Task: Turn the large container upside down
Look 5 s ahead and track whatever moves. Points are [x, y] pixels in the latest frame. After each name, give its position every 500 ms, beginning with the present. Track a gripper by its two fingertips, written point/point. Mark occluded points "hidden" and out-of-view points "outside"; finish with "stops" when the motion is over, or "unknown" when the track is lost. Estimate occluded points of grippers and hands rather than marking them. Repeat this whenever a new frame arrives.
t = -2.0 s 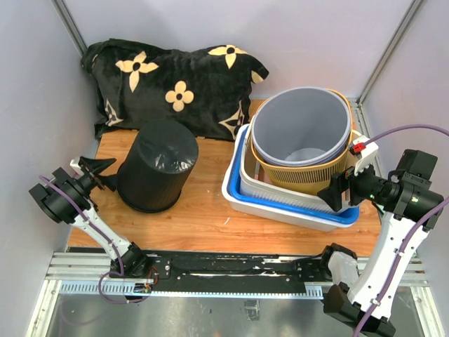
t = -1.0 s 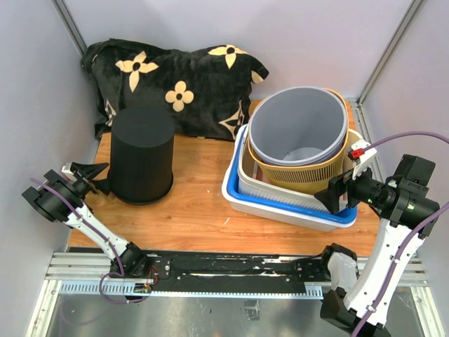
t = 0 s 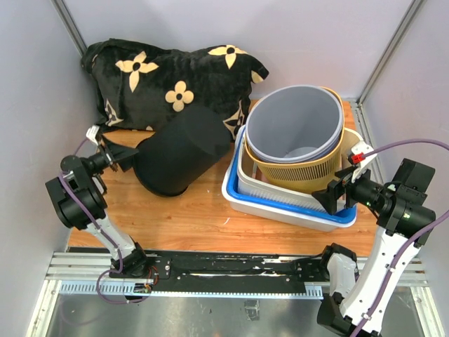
robot's left gripper: [141, 159]/[138, 151] [130, 128]/[130, 125] [129, 126]/[128, 122] [127, 128]/[124, 122] [83, 80]/[98, 96] [9, 13]/[64, 32] [70, 64]/[104, 67] [100, 93]/[133, 98] [112, 105]/[143, 109] [107, 102]/[140, 108] [99, 101]/[134, 108]

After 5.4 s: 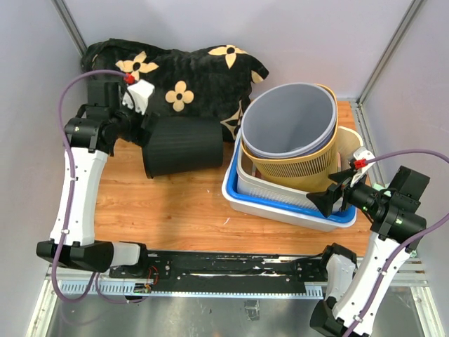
black bin: [182, 145] [181, 145] [180, 144] [181, 142] [183, 140] [179, 144] [174, 150] [173, 148] [172, 147] [177, 145] [192, 143]
robot's left gripper: [125, 122]/[150, 135] [132, 145]/[154, 151] [137, 146]/[157, 150] [134, 143]/[149, 146] [146, 150]/[147, 150] [152, 156]/[153, 156] [139, 156]/[139, 155] [135, 155]/[134, 154] [134, 167]/[135, 162] [141, 165]/[142, 160] [159, 162]/[159, 160]

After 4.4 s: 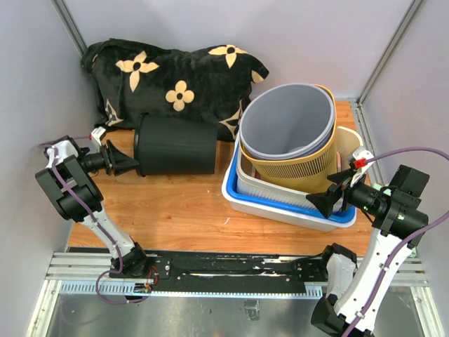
black bin: [175, 145] [191, 143] [192, 142] [182, 148] [165, 149] [154, 144] [151, 134] [155, 136] stops
robot's left gripper: [137, 166]/[138, 161] [159, 163]/[159, 161] [160, 155]/[160, 155] [154, 143]/[154, 143] [129, 139]/[129, 138] [117, 155]/[117, 155] [113, 167]/[113, 167] [119, 170]/[116, 166] [125, 131]/[126, 130] [119, 53]/[128, 55] [220, 103]/[232, 122]
robot's right gripper: [307, 194]/[327, 177] [307, 195]/[327, 177] [307, 195]/[327, 177] [307, 195]/[327, 177] [308, 195]/[328, 178] [312, 191]/[333, 177] [314, 187]/[335, 174] [314, 186]/[335, 172] [313, 186]/[334, 172] [317, 183]/[341, 169] [337, 180]/[368, 174]

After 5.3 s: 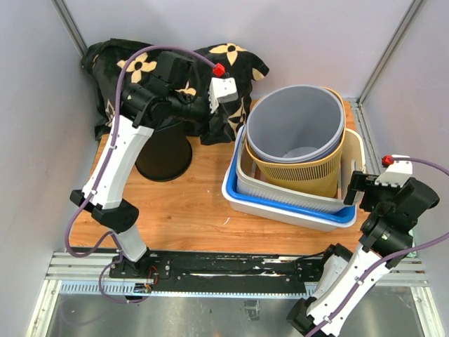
large grey bin: [295, 130] [295, 130] [297, 129] [298, 129] [296, 126] [282, 102] [239, 62] [196, 63] [185, 99] [175, 115] [183, 141]
dark blue bin: [295, 137] [295, 137] [297, 136] [298, 136] [298, 133] [297, 126] [295, 126] [295, 132] stops
robot's left gripper: [228, 118]/[232, 141] [242, 116]/[238, 143] [264, 129]/[258, 149] [262, 147]/[258, 157] [265, 152]/[265, 153] [265, 124]/[265, 125] [174, 34]/[174, 35] [147, 51]/[147, 52] [146, 87]/[146, 87] [130, 103]/[130, 103] [144, 133]/[144, 132]

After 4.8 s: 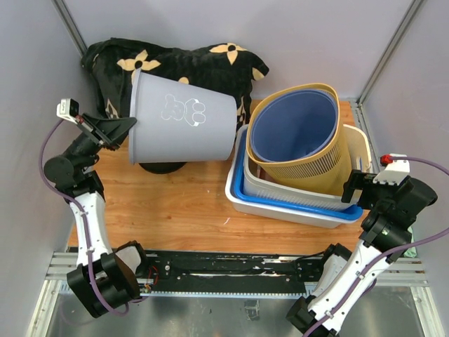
black bin: [155, 136] [147, 124] [145, 125] [136, 128] stops
large grey bin: [181, 119] [186, 174] [180, 175] [162, 176] [160, 197] stops
robot's left gripper: [137, 119]/[137, 118] [147, 153]/[146, 153] [137, 151]/[137, 151] [132, 190]/[132, 189] [122, 205]/[130, 191] [59, 159]/[87, 158] [54, 89]/[97, 104] [87, 99]/[126, 121] [41, 118]/[70, 112] [26, 140]/[60, 131] [26, 161]/[59, 150]
robot's right gripper: [346, 183]/[378, 187] [347, 183]/[378, 188] [348, 183]/[379, 188] [349, 183]/[380, 188] [349, 181]/[380, 186] [342, 179]/[372, 180] [317, 173]/[343, 148] [291, 182]/[326, 149] [351, 123]/[401, 107] [420, 49]/[448, 57] [304, 78]/[324, 59]

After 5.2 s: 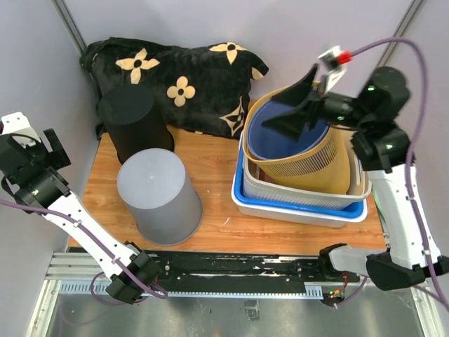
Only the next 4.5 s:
large grey bin: [160, 197] [160, 197] [159, 197] [131, 196] [113, 195] [109, 195] [108, 195] [105, 196] [91, 197] [87, 196]
dark blue bin: [292, 131] [292, 131] [292, 131] [292, 131] [292, 131] [294, 128] [296, 124] [299, 123] stops
robot's left gripper: [22, 164]/[56, 151] [17, 168]/[51, 155] [21, 167]/[55, 154] [26, 150]/[64, 138] [74, 161]/[107, 158] [123, 144]/[144, 155] [155, 133]/[174, 139] [151, 191]/[162, 208] [132, 216]/[133, 238] [146, 168]/[157, 186]
robot's right gripper: [263, 121]/[271, 98] [206, 206]/[203, 174] [210, 221]/[209, 194] [167, 212]/[169, 187] [157, 198]/[162, 176] [248, 213]/[239, 181] [282, 205]/[280, 174] [289, 197]/[293, 167] [291, 197]/[297, 168] [294, 198]/[301, 168]

